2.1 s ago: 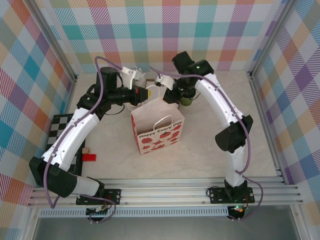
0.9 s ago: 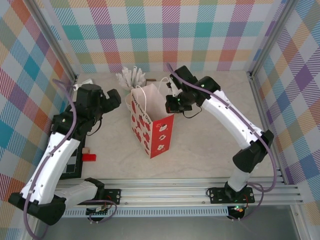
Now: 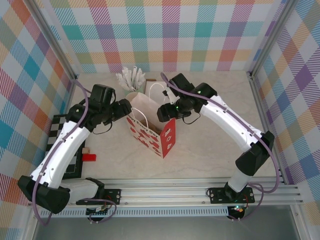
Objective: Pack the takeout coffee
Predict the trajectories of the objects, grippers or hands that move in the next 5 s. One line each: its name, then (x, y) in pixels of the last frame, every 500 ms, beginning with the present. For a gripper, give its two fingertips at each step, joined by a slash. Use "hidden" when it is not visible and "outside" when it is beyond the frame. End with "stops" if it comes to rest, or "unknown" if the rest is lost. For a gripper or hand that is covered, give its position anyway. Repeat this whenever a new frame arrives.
green coffee cup with black lid: hidden hidden hidden (187, 95) (187, 95) (187, 95) (187, 95) (191, 102) (196, 111) (199, 117) (199, 120)
robot's left gripper: (114, 115)/(128, 108) (126, 111)/(129, 109) (127, 107)/(133, 104) (99, 108)/(117, 98) (91, 115)/(108, 102) (92, 118)/(108, 105) (92, 119)/(109, 106) (92, 120)/(109, 107) (93, 121)/(109, 108) (109, 113)/(127, 106) (108, 107)/(128, 101)
robot's right gripper: (161, 117)/(174, 114) (161, 111)/(167, 108) (162, 115)/(179, 109) (190, 93)/(211, 92) (196, 92)/(211, 98) (186, 84)/(199, 90) (181, 89)/(196, 92) (182, 92)/(195, 95) (188, 104)/(202, 106) (193, 123)/(207, 125) (193, 126)/(209, 128)

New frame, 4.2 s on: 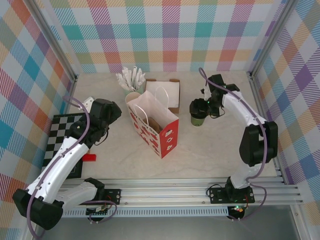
green coffee cup with black lid: (198, 115) (199, 118) (199, 122) (199, 124) (199, 124) (199, 124) (200, 123) (201, 123) (202, 121) (206, 114) (189, 106)
robot's left gripper: (96, 120)/(113, 108) (110, 109)/(128, 104) (108, 109)/(127, 101) (109, 110)/(128, 103) (108, 110)/(127, 103) (107, 110)/(126, 103) (108, 110)/(127, 103) (109, 110)/(127, 103) (103, 106)/(123, 99) (119, 93)/(138, 95) (127, 91)/(144, 95)
robot's right gripper: (192, 112)/(206, 114) (193, 125)/(207, 126) (193, 125)/(209, 127) (192, 125)/(210, 125) (191, 123)/(208, 122) (191, 124)/(208, 123) (192, 124)/(209, 122) (193, 125)/(209, 123) (196, 122)/(211, 120) (201, 116)/(217, 113) (192, 109)/(209, 103)

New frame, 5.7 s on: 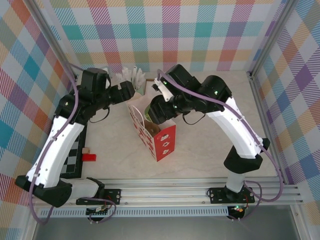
red and white paper bag: (153, 125) (153, 125) (153, 125) (153, 125) (154, 126) (155, 127) (158, 128) (160, 129) stops
green coffee cup with black lid: (155, 110) (152, 112) (151, 119) (154, 122) (155, 125) hidden hidden hidden hidden hidden hidden
robot's left gripper: (113, 94)/(131, 89) (127, 111)/(136, 107) (127, 116)/(127, 116) (126, 118)/(126, 118) (125, 116)/(137, 114) (118, 93)/(135, 95) (132, 99)/(146, 105) (138, 99)/(148, 105) (145, 102)/(145, 102) stops
robot's right gripper: (153, 115)/(169, 106) (147, 118)/(163, 109) (143, 121)/(158, 113) (148, 122)/(164, 114) (149, 125)/(164, 117) (151, 132)/(165, 124) (160, 134)/(173, 124) (159, 135)/(172, 126) (160, 136)/(174, 128) (159, 137)/(173, 129) (159, 140)/(173, 132)

